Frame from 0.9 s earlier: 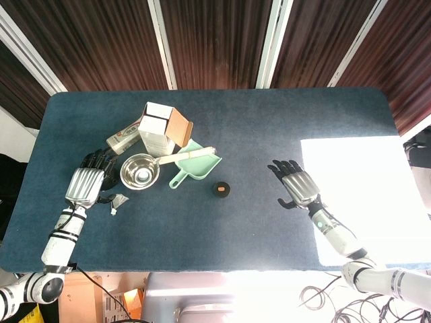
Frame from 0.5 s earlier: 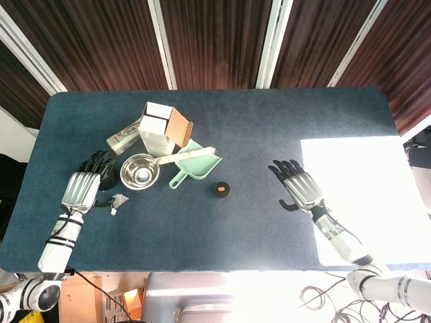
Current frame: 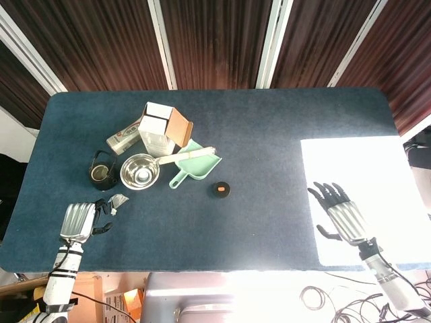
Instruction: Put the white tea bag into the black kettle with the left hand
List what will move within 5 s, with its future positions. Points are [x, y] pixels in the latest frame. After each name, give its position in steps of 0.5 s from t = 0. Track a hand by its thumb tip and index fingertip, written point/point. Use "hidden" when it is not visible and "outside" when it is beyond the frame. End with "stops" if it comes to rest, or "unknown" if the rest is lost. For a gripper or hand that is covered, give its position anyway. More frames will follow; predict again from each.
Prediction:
white tea bag: [119, 201] [119, 201] [119, 201] [119, 201] [119, 201] [119, 201] [119, 201] [119, 201] [113, 182] [103, 168] [97, 167]
left robot hand: [112, 224]/[108, 204] [116, 222]/[113, 201] [118, 217]/[116, 202] [119, 216]/[116, 202] [116, 212]/[116, 203] [111, 211]/[112, 204] [110, 210]/[112, 205] [107, 203]/[110, 198] [94, 176]/[94, 170] [82, 153]/[82, 147] [75, 147]/[74, 142]
right robot hand: [317, 225]/[308, 188] [329, 229]/[321, 192] [330, 229]/[323, 192] [331, 229]/[325, 191] [334, 228]/[328, 190] [334, 229]/[328, 192] [335, 229]/[329, 192] [335, 230]/[329, 192] stops

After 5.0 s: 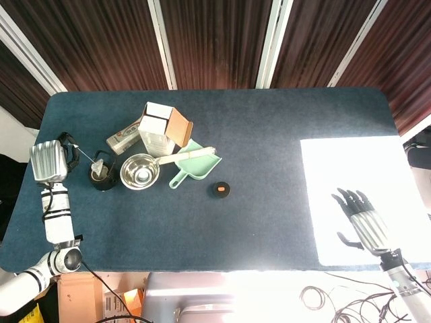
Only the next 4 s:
white tea bag: [97, 167] [102, 164] [102, 164] [102, 165] [101, 166] [100, 168] [100, 173] stops
left robot hand: [75, 147]/[74, 142] [79, 153]/[79, 148] [77, 168]/[77, 163] [79, 181]/[79, 176] [81, 190]/[82, 185] [84, 200]/[86, 194] [90, 208]/[91, 198] [92, 218]/[88, 193] [89, 226]/[79, 182]

